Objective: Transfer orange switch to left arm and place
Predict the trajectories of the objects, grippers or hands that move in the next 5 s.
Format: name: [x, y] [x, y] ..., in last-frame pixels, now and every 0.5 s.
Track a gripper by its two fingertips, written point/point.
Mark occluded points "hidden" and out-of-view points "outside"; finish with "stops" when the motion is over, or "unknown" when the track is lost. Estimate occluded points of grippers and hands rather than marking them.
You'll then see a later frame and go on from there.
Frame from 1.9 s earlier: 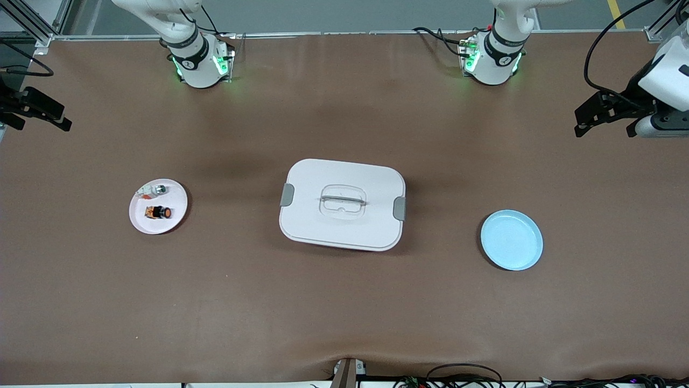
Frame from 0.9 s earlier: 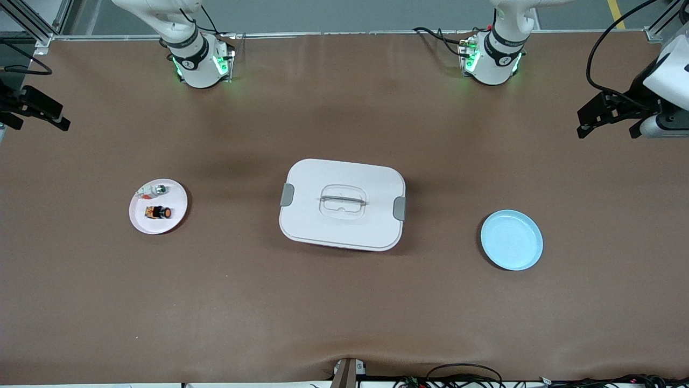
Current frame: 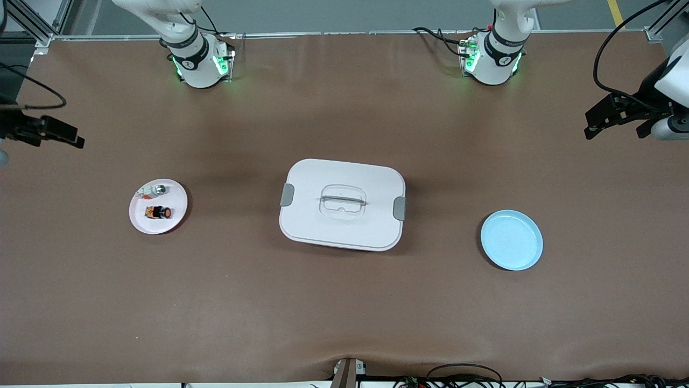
robot's left gripper: [588, 136]/[636, 135] [583, 148]/[630, 147] [582, 148]/[628, 147] [583, 150]/[629, 149] [583, 148]/[629, 147] [582, 146]/[628, 145] stops
robot's right gripper: [42, 143]/[82, 145] [57, 160]/[93, 163] [63, 183]/[97, 187] [95, 200]/[125, 205] [118, 208]/[146, 212] [130, 211]/[156, 213] [137, 212]/[163, 212] [142, 212]/[167, 213] [144, 212]/[169, 212] [149, 212]/[169, 212] [151, 211]/[170, 211]

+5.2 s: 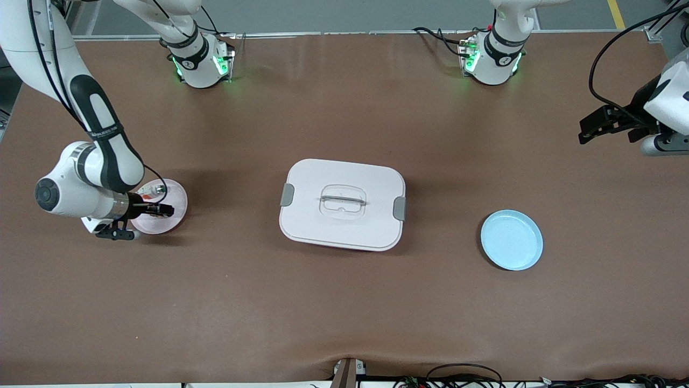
orange and black switch: [162, 211] [168, 211] [188, 207] [210, 203] [237, 196] [266, 189] [290, 181] [309, 173] [318, 170] [322, 168] [329, 174]
robot's left gripper: [582, 140]/[628, 138] [578, 132]/[623, 130] [529, 123]/[570, 129] [458, 116]/[495, 130] [419, 118]/[452, 134] [365, 140]/[393, 148] [332, 160]/[356, 165] [315, 175]/[336, 178] [308, 175]/[329, 179] [311, 177]/[322, 179] [314, 179]/[325, 182]
robot's right gripper: [153, 209]/[171, 211] [156, 207]/[174, 212] [174, 199]/[190, 209] [201, 194]/[216, 208] [236, 190]/[248, 209] [266, 179]/[276, 203] [297, 178]/[304, 204] [315, 169]/[321, 197] [326, 166]/[331, 194] [329, 168]/[334, 196] [331, 170]/[336, 198]

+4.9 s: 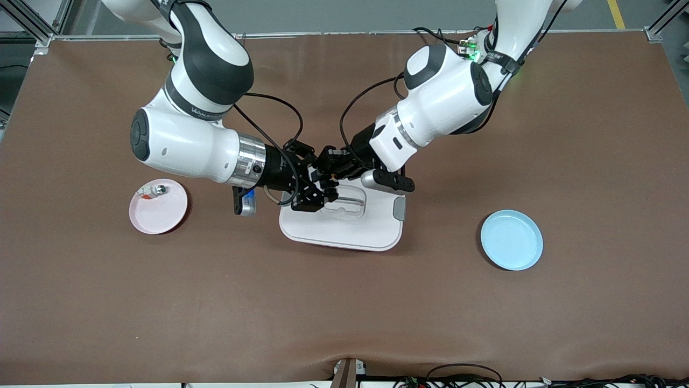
orange and black switch: [324, 169] [358, 205] [403, 222] [457, 223] [510, 225] [524, 228] [523, 231] [521, 234] [516, 237] [511, 239] [512, 241]
robot's left gripper: [313, 178]/[324, 181] [336, 197]/[347, 200] [395, 227]/[407, 228] [458, 222]/[469, 225] [512, 218]/[523, 224] [524, 214]/[534, 222] [529, 219]/[535, 230] [529, 232]/[531, 242] [526, 235]/[527, 245] [518, 239]/[518, 249] [518, 240]/[519, 250]
robot's right gripper: [330, 170]/[336, 197] [318, 172]/[326, 207] [272, 179]/[293, 206] [201, 190]/[230, 206] [137, 183]/[173, 190] [84, 168]/[123, 171] [75, 162]/[113, 165] [67, 161]/[107, 166] [37, 154]/[80, 160] [31, 142]/[74, 152] [28, 144]/[72, 150]

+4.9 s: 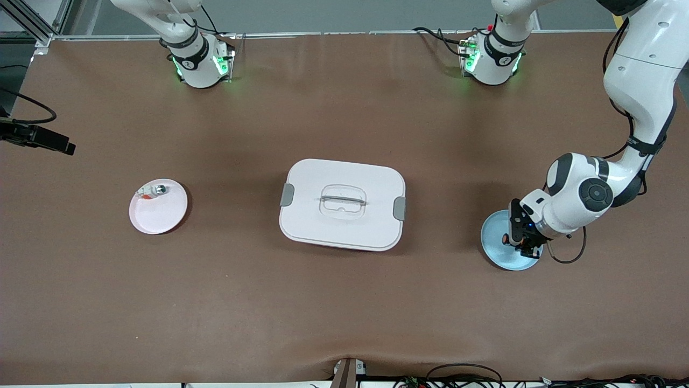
robot's left gripper: [518, 240]/[519, 250] [526, 237]/[528, 260] [542, 230]/[551, 260] [560, 217]/[577, 250] [570, 201]/[600, 232] [565, 180]/[606, 200] [565, 184]/[608, 187] [546, 184]/[587, 180] [567, 173]/[610, 165] [593, 154]/[638, 144] [587, 137]/[633, 130]
robot's right gripper: [28, 142]/[72, 150] [30, 141]/[74, 145] [26, 140]/[71, 142] [20, 136]/[64, 139] [33, 131]/[74, 136] [37, 124]/[77, 129] stops

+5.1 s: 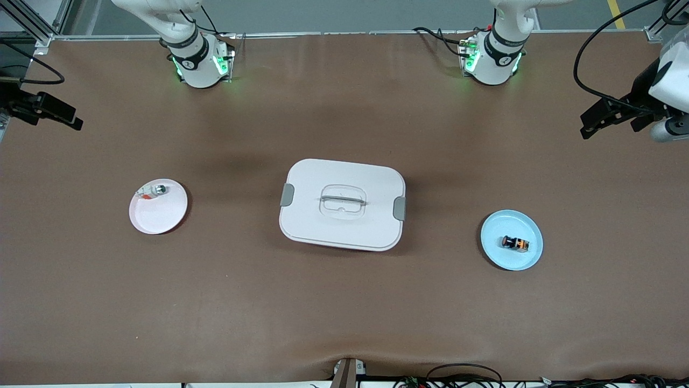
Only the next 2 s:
robot's left gripper: [585, 135]/[631, 128] [576, 129]/[623, 126] [575, 123]/[623, 122] [583, 124]/[631, 122] [587, 124]/[634, 121]

